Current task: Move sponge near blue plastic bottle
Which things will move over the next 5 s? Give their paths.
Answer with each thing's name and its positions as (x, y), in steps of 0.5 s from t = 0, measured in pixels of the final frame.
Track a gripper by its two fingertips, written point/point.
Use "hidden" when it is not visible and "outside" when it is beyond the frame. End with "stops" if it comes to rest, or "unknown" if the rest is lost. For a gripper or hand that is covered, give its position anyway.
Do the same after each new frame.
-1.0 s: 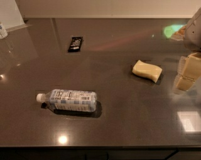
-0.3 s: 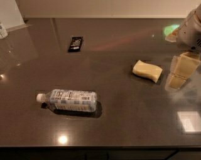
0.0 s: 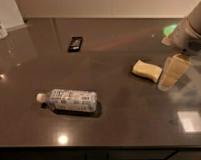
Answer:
yellow sponge: (147, 71) (147, 71) (147, 71) (147, 71) (147, 71) (146, 72) (144, 69) (134, 70) (125, 76) (121, 85) (117, 94)
robot gripper: (162, 89)/(163, 42) (154, 88)/(160, 47) (148, 88)/(156, 50) (146, 87)/(154, 53) (144, 86)/(150, 57) (144, 80)/(148, 65) (143, 75)/(145, 64) (134, 75)/(135, 64) (126, 82)/(126, 70) (122, 91)/(121, 78) (119, 100)/(116, 86)

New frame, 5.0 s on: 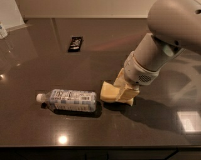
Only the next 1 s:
yellow sponge: (117, 94) (115, 98) (113, 102)
robot gripper: (119, 100)/(116, 86) (116, 105)/(114, 88) (116, 110)/(112, 87)

